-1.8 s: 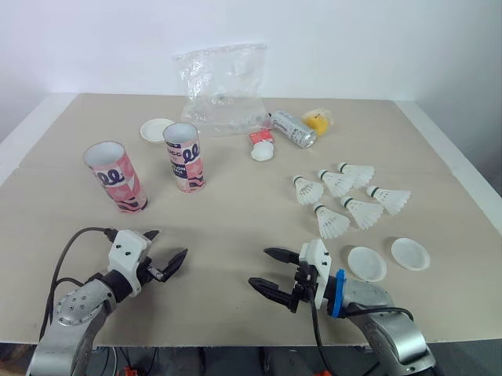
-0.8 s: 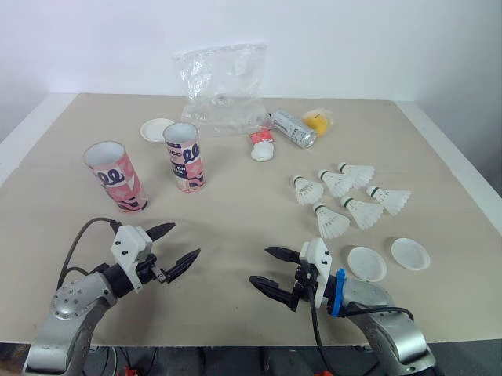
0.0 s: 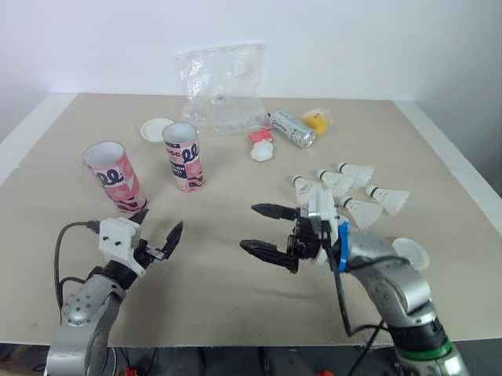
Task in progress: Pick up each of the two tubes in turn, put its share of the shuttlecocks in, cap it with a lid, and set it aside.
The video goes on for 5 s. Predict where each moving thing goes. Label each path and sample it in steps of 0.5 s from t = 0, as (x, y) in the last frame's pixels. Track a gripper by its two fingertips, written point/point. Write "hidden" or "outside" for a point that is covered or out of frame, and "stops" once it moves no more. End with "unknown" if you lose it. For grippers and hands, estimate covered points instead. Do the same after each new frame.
pink shuttlecock tube: (116, 177) (116, 177) (116, 177) (115, 177) (114, 176) (116, 174) (117, 171) (118, 171) (117, 171) (124, 175) (174, 198)
left gripper: (148, 208)/(183, 221) (93, 226)/(134, 218) (102, 211)/(143, 208) (103, 206)/(144, 203) (105, 200)/(145, 198) (110, 195)/(151, 193) (112, 191)/(152, 190) (113, 189)/(153, 189) (114, 190)/(151, 190) (120, 194)/(153, 197) (165, 213)/(188, 227)
right gripper: (251, 207)/(239, 244) (253, 186)/(255, 222) (246, 187)/(249, 222) (246, 182)/(247, 216) (246, 178)/(246, 211) (246, 178)/(246, 211) (247, 179)/(246, 212) (248, 180)/(247, 214) (248, 181)/(247, 216) (253, 187)/(251, 222) (263, 195)/(257, 231)

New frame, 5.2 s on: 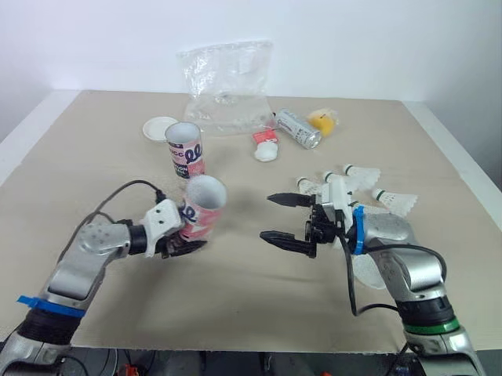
pink shuttlecock tube: (202, 209) (231, 227) (236, 233) (241, 233) (244, 232) (244, 232) (244, 231) (244, 230) (245, 229) (246, 225) (246, 220)
white shuttlecock: (336, 225) hidden (336, 225) (336, 225) (336, 225) (336, 225) (337, 225) (336, 223) (338, 204) (313, 194) (281, 193)
left gripper: (191, 222)/(208, 241) (214, 237)/(220, 262) (217, 242)/(218, 267) (220, 242)/(221, 267) (222, 242)/(223, 266) (223, 242)/(224, 266) (223, 242)/(224, 266) (224, 242)/(225, 266) (225, 240)/(226, 264) (226, 236)/(228, 261) (227, 232)/(230, 256)
right gripper: (267, 197)/(260, 234) (275, 209)/(266, 248) (318, 212)/(294, 236) (342, 227)/(310, 238) (339, 225)/(306, 230) (335, 223)/(309, 226) (332, 222)/(317, 226) (331, 221)/(323, 224) (335, 211)/(330, 213) (318, 204)/(314, 207) (293, 195)/(291, 209)

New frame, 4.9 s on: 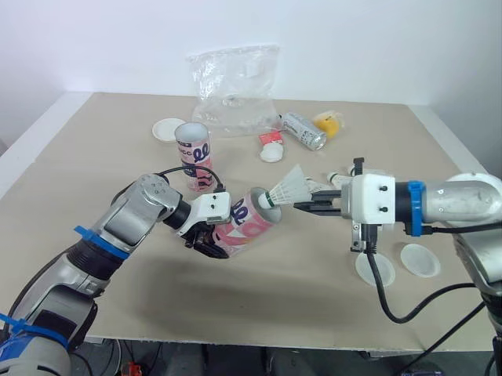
white shuttlecock: (287, 190) (256, 209) hidden hidden hidden hidden hidden hidden hidden hidden hidden
white shuttlecock: (314, 193) (314, 193) (314, 193) (314, 193) (314, 193) (313, 191) (309, 178) (322, 136) (286, 179) (264, 202) (263, 204)
right gripper: (296, 198)/(293, 205) (278, 180)/(279, 225) (333, 183)/(301, 193) (322, 187)/(287, 195) (315, 187)/(281, 192) (302, 184)/(289, 187) (300, 175)/(293, 178) (315, 143)/(310, 145) (286, 190)/(283, 196) (272, 175)/(274, 217) (359, 183)/(329, 197)

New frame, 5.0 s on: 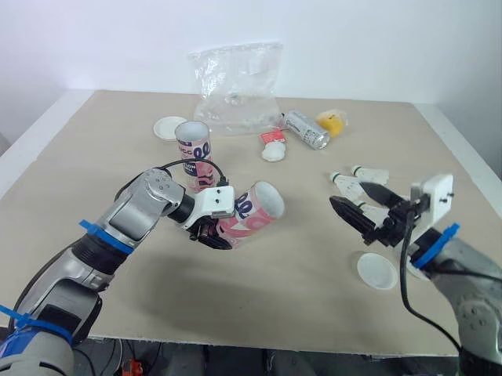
pink shuttlecock tube: (249, 213) (261, 215) (262, 215) (262, 215) (262, 215) (262, 214) (264, 211) stops
white shuttlecock: (263, 204) (275, 205) (276, 205) (276, 205) (276, 204) (276, 204) hidden hidden hidden hidden hidden
white shuttlecock: (370, 215) (370, 215) (370, 215) (370, 214) (368, 212) (376, 202) (318, 181) (285, 190) (284, 195) (282, 199) (279, 201)
left gripper: (229, 224)/(232, 248) (239, 226)/(242, 250) (239, 226)/(242, 250) (240, 226)/(243, 250) (240, 226)/(243, 250) (240, 225)/(243, 249) (243, 222)/(246, 246) stops
right gripper: (359, 183)/(329, 197) (392, 228)/(355, 229) (380, 221)/(344, 223) (369, 216)/(343, 217) (356, 211)/(351, 211) (362, 201)/(356, 202) (309, 193)/(305, 198) (286, 191)/(289, 208) (286, 189)/(287, 200) (286, 186)/(285, 192) (272, 197)/(273, 202)

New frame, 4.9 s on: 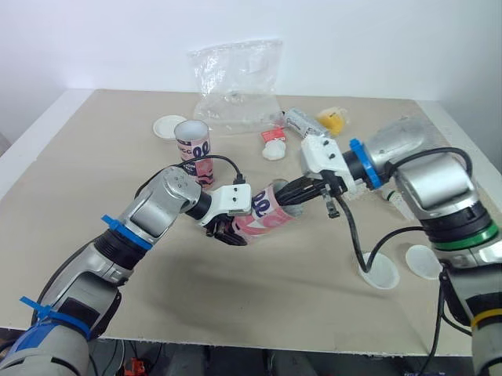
pink shuttlecock tube: (266, 210) (262, 210) (264, 209) (273, 209) (277, 211) (276, 219) (279, 226) stops
white shuttlecock: (279, 201) hidden hidden hidden (279, 194) (278, 206) (281, 215) stops
white plastic lid: (378, 269) (374, 267) (378, 268) (379, 270) (379, 269) (378, 267) (378, 267) (378, 267) (378, 268) (371, 256) (333, 209)
left gripper: (244, 220)/(247, 244) (241, 219)/(245, 243) (242, 219)/(246, 243) (264, 225)/(269, 247) (278, 228)/(288, 249) (277, 232)/(287, 253) (278, 237)/(285, 259) stops
right gripper: (275, 195)/(276, 201) (261, 205)/(263, 210) (264, 199)/(266, 204) (311, 206)/(311, 211) (349, 218)/(349, 222) (365, 226)/(362, 240) (379, 230)/(374, 252) (373, 238)/(370, 256) (369, 246)/(368, 259) (364, 237)/(363, 241) (323, 186)/(322, 191)

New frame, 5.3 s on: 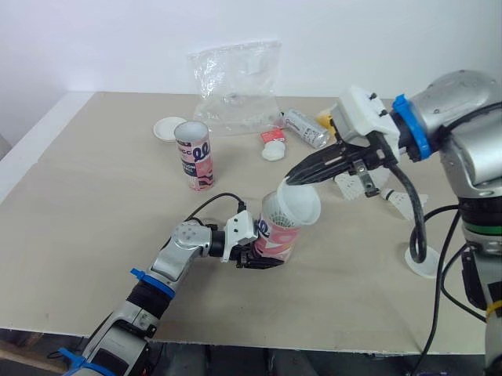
white plastic lid: (299, 201) (285, 208) (285, 206) (286, 206) (288, 205) (286, 205) stops
right gripper: (286, 176)/(286, 183) (273, 190)/(274, 197) (272, 188)/(274, 195) (274, 187)/(277, 195) (277, 179)/(280, 191) (279, 147)/(285, 173) (278, 193)/(279, 198) (272, 202)/(274, 207) (271, 204)/(273, 209) (278, 201)/(280, 206) (320, 182)/(320, 187)

